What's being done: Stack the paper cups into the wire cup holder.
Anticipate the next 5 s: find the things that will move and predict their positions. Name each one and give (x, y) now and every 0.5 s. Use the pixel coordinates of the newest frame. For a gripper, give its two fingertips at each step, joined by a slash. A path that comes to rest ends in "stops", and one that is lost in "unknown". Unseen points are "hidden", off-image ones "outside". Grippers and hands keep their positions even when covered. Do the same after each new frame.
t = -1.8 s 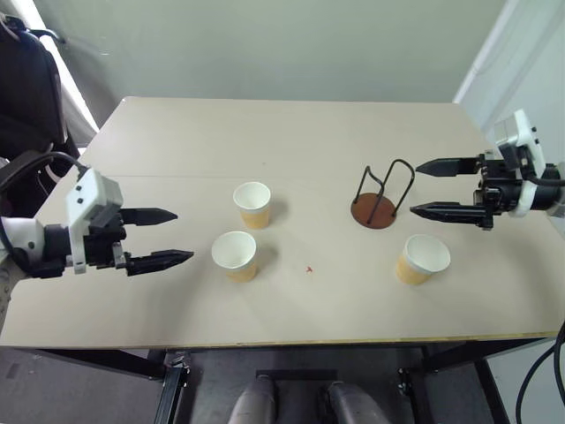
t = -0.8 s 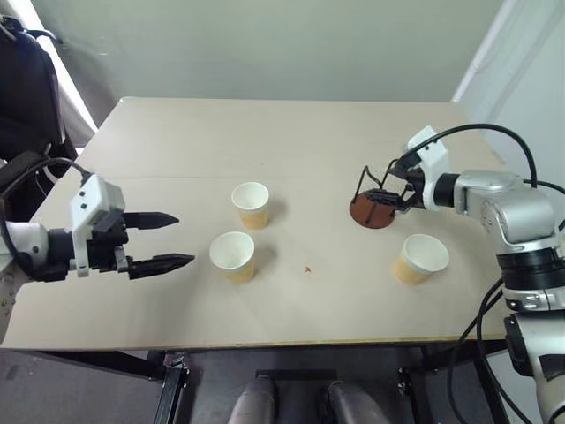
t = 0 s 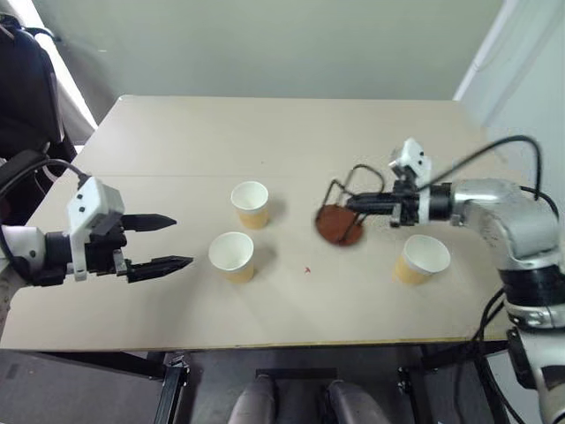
wire cup holder with wooden base: (348, 209) (308, 255) (305, 260) stops
yellow and white paper cup: (421, 259) (421, 259) (421, 259) (421, 259) (420, 259) (420, 259) (406, 248) (346, 210) (321, 207) (312, 240) (306, 256)
left gripper: (177, 222)/(194, 259) (184, 216)/(200, 254) (177, 219)/(197, 256) (177, 209)/(196, 249) (198, 215)/(211, 258) (219, 221)/(226, 267) (229, 224)/(233, 272) (220, 225)/(227, 271) (215, 226)/(223, 272) (216, 230)/(222, 276) (230, 244)/(228, 290)
right gripper: (348, 200)/(345, 206) (312, 254)/(310, 261) (309, 260)/(308, 269) (312, 242)/(328, 288) (351, 250)/(361, 284) (391, 258)/(394, 279) (412, 250)/(404, 262) (364, 210)/(351, 228) (340, 206)/(328, 226) (338, 199)/(340, 238) (380, 182)/(389, 233)

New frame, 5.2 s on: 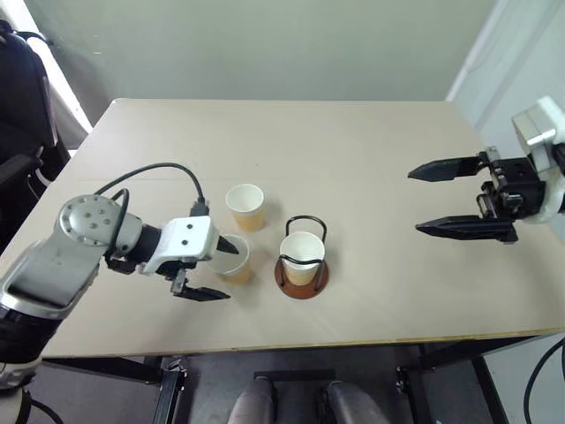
wire cup holder with wooden base: (305, 260) (305, 260) (311, 260) (311, 260) (314, 256) (314, 256) (315, 256) stops
yellow and white paper cup: (306, 256) (306, 256) (311, 256) (311, 256) (314, 254) (314, 254) (316, 253) (321, 253) stops
yellow and white paper cup: (233, 256) (230, 261) (279, 185) (317, 204) (314, 213) (317, 243) (318, 248) (323, 248) stops
yellow and white paper cup: (251, 206) (251, 206) (257, 206) (257, 206) (257, 206) (257, 206) (258, 205) (269, 204) (290, 202) (311, 200) (321, 207)
left gripper: (239, 253)/(231, 297) (231, 269)/(232, 276) (271, 189)/(277, 201) (311, 209)/(313, 220) (308, 218)/(310, 229) (312, 228)/(303, 243) (317, 189)/(297, 235) (272, 188)/(268, 223) (289, 193)/(289, 221) (307, 198)/(309, 219) (319, 208)/(318, 223)
right gripper: (407, 177)/(415, 227) (414, 173)/(418, 223) (423, 171)/(425, 222) (436, 178)/(436, 231) (449, 164)/(454, 223) (448, 169)/(449, 223) (445, 170)/(446, 225) (445, 176)/(442, 229) (451, 173)/(448, 227) (458, 169)/(453, 224) (462, 170)/(456, 225)

